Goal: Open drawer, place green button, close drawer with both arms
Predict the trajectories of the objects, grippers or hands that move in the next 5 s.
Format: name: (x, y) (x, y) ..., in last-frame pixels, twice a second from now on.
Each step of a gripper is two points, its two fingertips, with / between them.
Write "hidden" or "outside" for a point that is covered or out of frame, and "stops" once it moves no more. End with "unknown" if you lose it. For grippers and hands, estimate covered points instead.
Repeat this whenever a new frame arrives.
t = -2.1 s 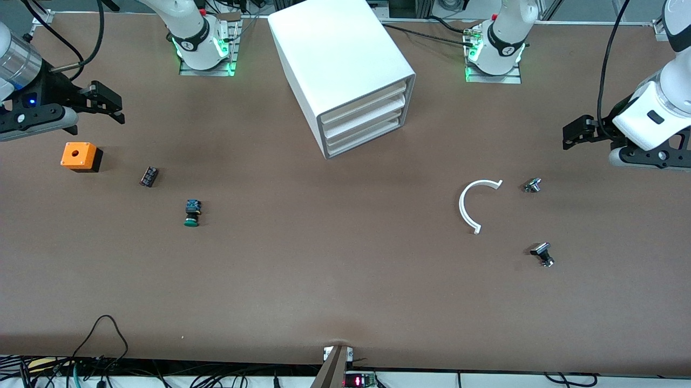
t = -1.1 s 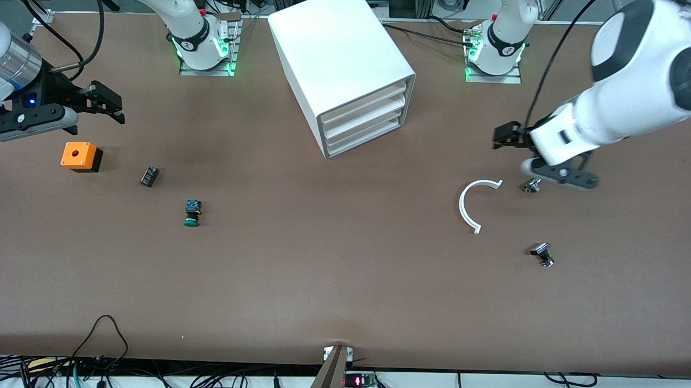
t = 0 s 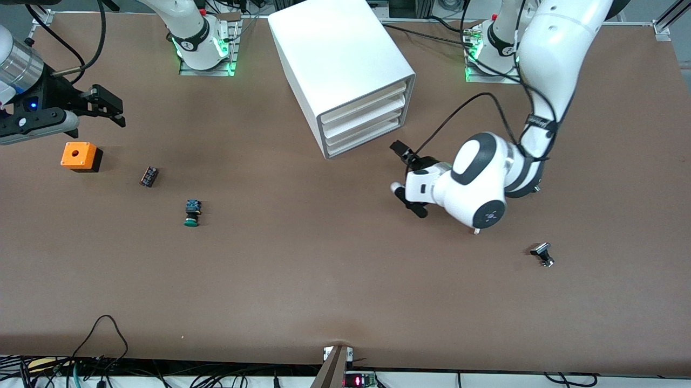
white drawer: (354, 115) (354, 115) (354, 115) (354, 115) (354, 115) (354, 115) (354, 115) (357, 118) (363, 127) (370, 136) (376, 143)
robot's left gripper: (393, 146)/(411, 164) (377, 145)/(389, 163) (365, 138)/(374, 156) (360, 131)/(368, 149) (352, 122)/(360, 141) (352, 122)/(357, 134) (354, 126)/(355, 129) (357, 133)/(359, 135) (367, 148)/(368, 151) (376, 161)/(378, 164) (381, 168)/(382, 171)
robot's right gripper: (78, 134)/(122, 124) (84, 148)/(127, 138) (95, 156)/(136, 146) (105, 161)/(143, 152) (134, 188)/(168, 179) (159, 203)/(189, 195) (174, 204)/(201, 198) (179, 206)/(203, 202) (184, 208)/(201, 204) (187, 210)/(199, 208) (183, 212)/(195, 210)

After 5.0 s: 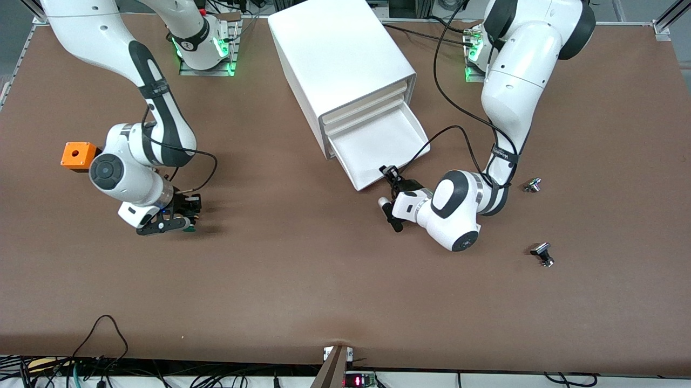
green button: (191, 218) (197, 213) (237, 200) (283, 177) (321, 161) (354, 149) (373, 141) (373, 146) stops
robot's left gripper: (381, 168)/(382, 171) (381, 170)/(382, 173) (379, 176)/(386, 186) (382, 176)/(395, 194) (425, 180)/(440, 197) (485, 189)/(511, 204) (531, 198)/(565, 206) (550, 193)/(588, 199) (491, 211)/(527, 208) (431, 221)/(461, 210) (398, 213)/(424, 201)
robot's right gripper: (183, 212)/(196, 210) (191, 204)/(204, 202) (234, 188)/(248, 189) (282, 163)/(295, 166) (322, 146)/(335, 150) (359, 139)/(372, 143) (373, 135)/(385, 139) (367, 140)/(384, 147) (335, 156)/(366, 168) (252, 169)/(288, 180) (122, 161)/(162, 157)

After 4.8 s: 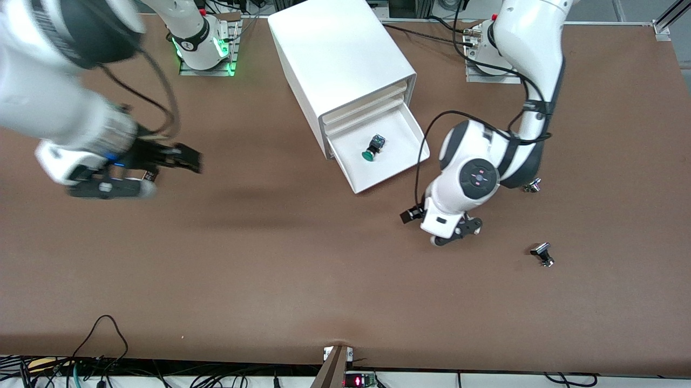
green button: (374, 148) (374, 148) (371, 143) (361, 129) hidden hidden hidden hidden hidden hidden hidden
white drawer: (377, 145) (377, 145) (374, 141) (366, 129) (357, 118) stops
robot's left gripper: (408, 217)/(435, 205) (384, 201)/(409, 189) (377, 184)/(403, 173) (368, 164)/(393, 153) (358, 150)/(383, 139) (354, 145)/(379, 135) (372, 171)/(396, 157) (439, 198)/(465, 181) (512, 191)/(543, 178) (562, 170)/(601, 166) (559, 148)/(602, 150)
robot's right gripper: (161, 169)/(200, 169) (70, 134)/(111, 123) (78, 123)/(118, 113) (76, 125)/(116, 115) (61, 135)/(103, 126) (73, 139)/(114, 129) (70, 139)/(112, 129) stops

